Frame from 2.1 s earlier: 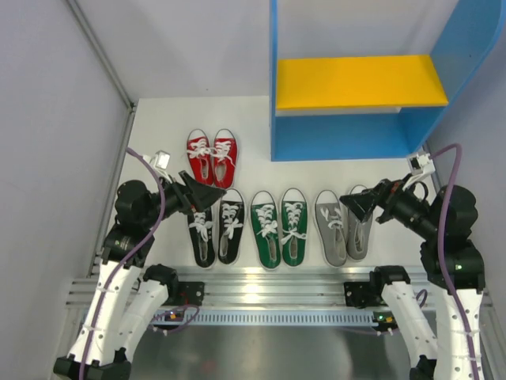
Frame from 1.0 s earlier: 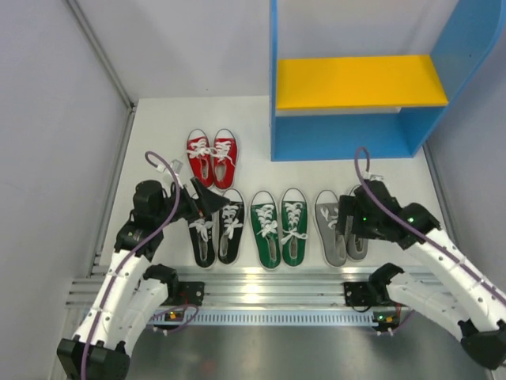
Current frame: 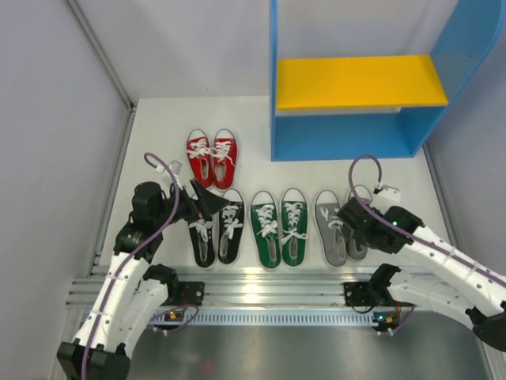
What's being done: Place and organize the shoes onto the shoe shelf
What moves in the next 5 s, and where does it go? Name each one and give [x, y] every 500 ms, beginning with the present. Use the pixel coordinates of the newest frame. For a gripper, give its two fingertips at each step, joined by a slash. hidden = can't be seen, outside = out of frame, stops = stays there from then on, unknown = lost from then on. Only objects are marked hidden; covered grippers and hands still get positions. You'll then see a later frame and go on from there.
grey sneaker: [360, 222] [360, 222] [360, 222] [359, 222] [363, 215] [368, 208] [368, 208] [368, 208] [368, 207] [369, 205] [388, 140]
robot's right gripper: [350, 231]/[378, 240] [351, 242]/[375, 250] [354, 242]/[361, 244] [356, 242]/[356, 242] [363, 225]/[363, 225] [360, 216]/[380, 220] [362, 207]/[386, 215] [365, 205]/[379, 208] [370, 206]/[371, 206] [373, 207]/[373, 207] [395, 144]/[395, 144]

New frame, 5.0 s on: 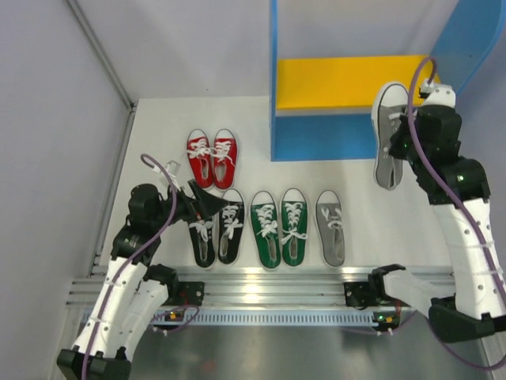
grey sneaker: [390, 135] [417, 77] [424, 55] [420, 53] [418, 62] [412, 75] stops
robot's right gripper: [395, 138]/[396, 138] [414, 74]/[414, 74] [424, 56]/[425, 56] [426, 55]/[427, 55] [419, 55]/[430, 56] [423, 45]/[435, 48] [412, 90]/[423, 92] [345, 187]/[355, 188] [325, 219]/[335, 220] [329, 220]/[339, 221] [332, 228]/[349, 230]

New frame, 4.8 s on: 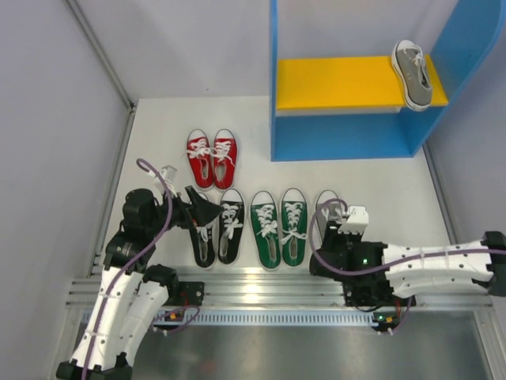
grey sneaker: [330, 228] [330, 228] [330, 228] [330, 228] [331, 227] [336, 223] [366, 169] [396, 85] [392, 80] [386, 76] [385, 77]
robot's right gripper: [327, 229]/[342, 230] [336, 227]/[353, 229] [323, 232]/[340, 231] [323, 225]/[339, 225] [329, 225]/[332, 225] [337, 221]/[338, 221] [370, 170]/[371, 170] [402, 80]/[403, 80] [396, 68]/[397, 68] [392, 63]/[393, 63] [386, 66]/[392, 66]

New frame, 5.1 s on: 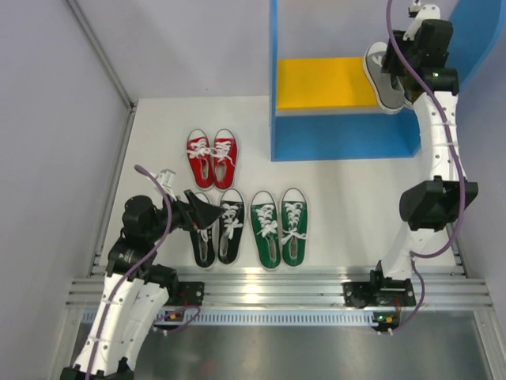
green sneaker: [294, 226] [294, 226] [294, 226] [294, 226] [294, 226] [312, 199] [339, 147] [345, 78] [341, 85] [343, 76] [343, 75]
robot's right gripper: [384, 59]/[398, 59] [374, 64]/[398, 62] [295, 206]/[312, 201] [284, 232]/[299, 230] [285, 234]/[296, 234] [305, 223]/[305, 223] [354, 158]/[354, 158] [349, 74]/[349, 74] [347, 79]/[347, 79] [349, 72]/[349, 72] [348, 70]/[348, 70]

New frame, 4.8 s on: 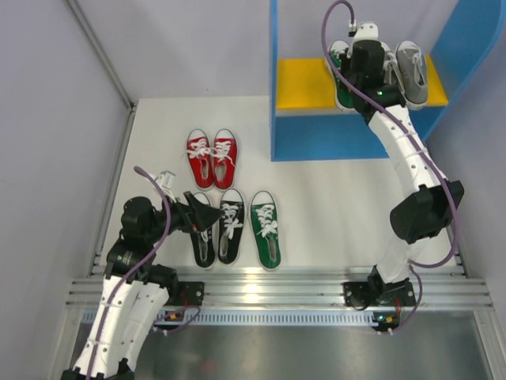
green sneaker: [266, 230] [266, 230] [266, 230] [266, 230] [266, 230] [265, 230] [276, 213] [322, 141] [310, 85] [304, 75] [308, 77]
robot's right gripper: [347, 72]/[347, 72] [337, 63]/[360, 62] [302, 131]/[330, 123] [263, 218]/[285, 209] [254, 231]/[275, 225] [257, 233]/[269, 230] [276, 219]/[276, 218] [327, 157]/[327, 157] [309, 76]/[309, 76] [308, 72]/[308, 72] [312, 72]/[312, 72]

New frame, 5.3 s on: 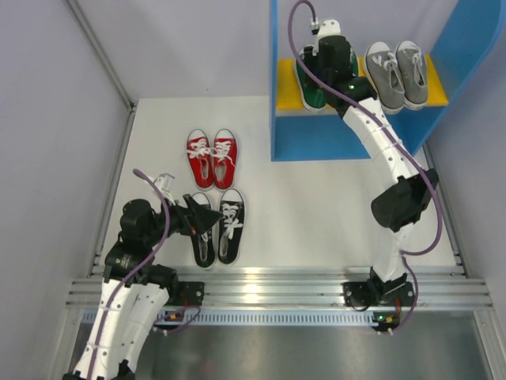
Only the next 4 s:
black sneaker: [231, 226] [231, 226] [231, 226] [231, 226] [231, 226] [243, 227] [271, 226] [336, 216] [373, 193]
robot's left gripper: [204, 213]/[222, 214] [204, 213]/[222, 214] [199, 209]/[218, 208] [182, 196]/[203, 192] [179, 201]/[201, 196] [180, 202]/[201, 197] [180, 202]/[202, 198] [183, 204]/[204, 200] [188, 207]/[208, 202]
robot's right gripper: [308, 71]/[318, 69] [307, 64]/[329, 60] [262, 185]/[280, 176] [230, 222]/[246, 217] [216, 230]/[229, 228] [224, 229]/[228, 229] [264, 229]/[264, 229] [334, 220]/[334, 220] [374, 193]/[374, 193]

